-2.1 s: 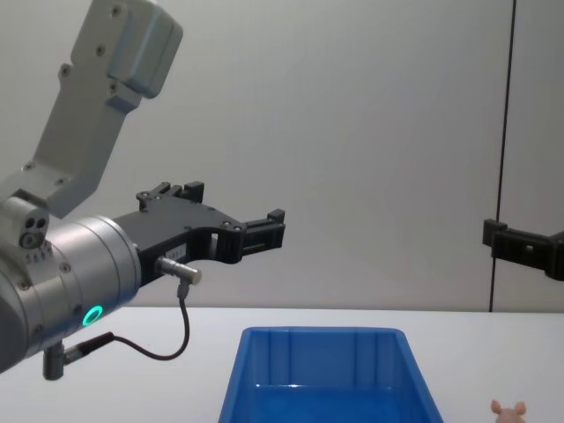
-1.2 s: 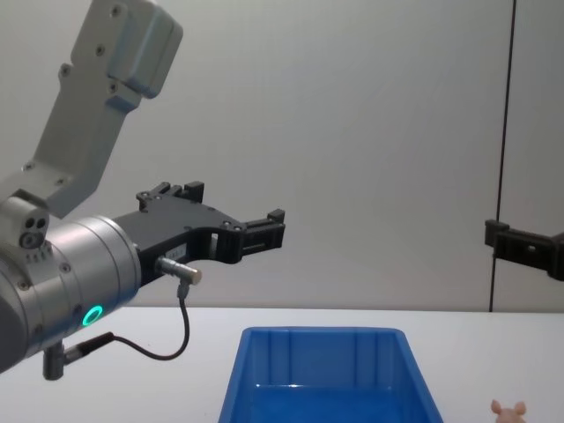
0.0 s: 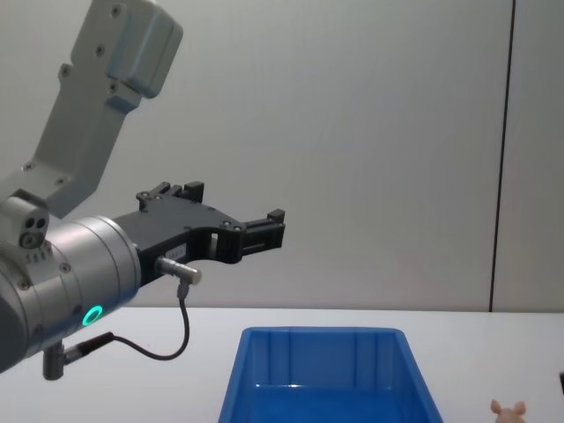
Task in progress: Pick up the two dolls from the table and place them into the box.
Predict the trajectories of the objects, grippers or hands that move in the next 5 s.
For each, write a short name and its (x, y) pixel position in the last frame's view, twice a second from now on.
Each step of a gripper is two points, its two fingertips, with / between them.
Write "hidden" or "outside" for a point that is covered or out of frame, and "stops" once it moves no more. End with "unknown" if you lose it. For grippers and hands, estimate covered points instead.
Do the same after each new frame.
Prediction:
brown toy lion: hidden hidden hidden hidden (551, 332) (476, 291) (357, 372) hidden hidden hidden hidden
robot's right gripper: outside outside outside outside (561, 342)/outside (463, 302)/(489, 288) (380, 338)/(410, 321) (363, 365)/(419, 332) (424, 368)/(483, 340) (477, 412)/(538, 384) outside

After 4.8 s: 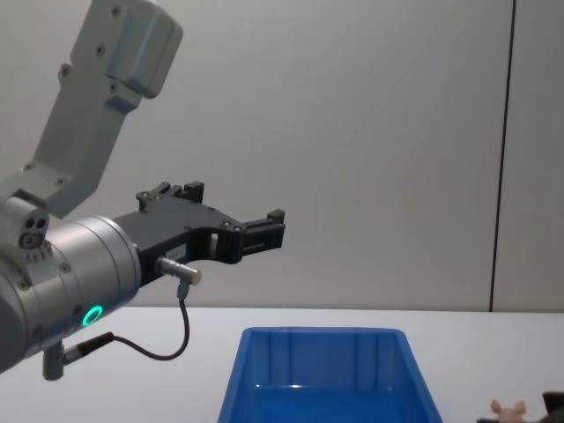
pink toy pig: (510, 421) (510, 421) (492, 421) (460, 362) (428, 300) (367, 350) (343, 408) (349, 413) stops
robot's left gripper: (196, 190)/(271, 216) (196, 190)/(271, 216) (196, 190)/(271, 216) (196, 190)/(271, 216) (196, 190)/(271, 216) (196, 190)/(271, 216) (196, 190)/(271, 216) (196, 190)/(271, 216) (184, 207)/(258, 237) (131, 281)/(205, 313) (89, 359)/(160, 394)
robot's right gripper: outside/(546, 408) outside outside (479, 386)/(502, 375) (426, 296)/(449, 284) (379, 310)/(407, 296) (373, 340)/(429, 313) (438, 331)/(498, 303) (468, 328)/(528, 301) (478, 327)/(538, 299) (481, 326)/(541, 299)

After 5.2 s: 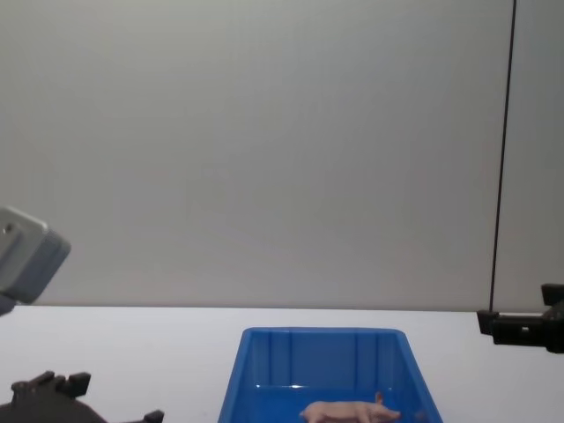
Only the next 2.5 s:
round blue toy: hidden hidden hidden (128, 410) (164, 345) (256, 273)
robot's left gripper: (84, 381)/(152, 417) (86, 413)/outside outside outside (147, 332)/(167, 348) (241, 266)/(264, 284)

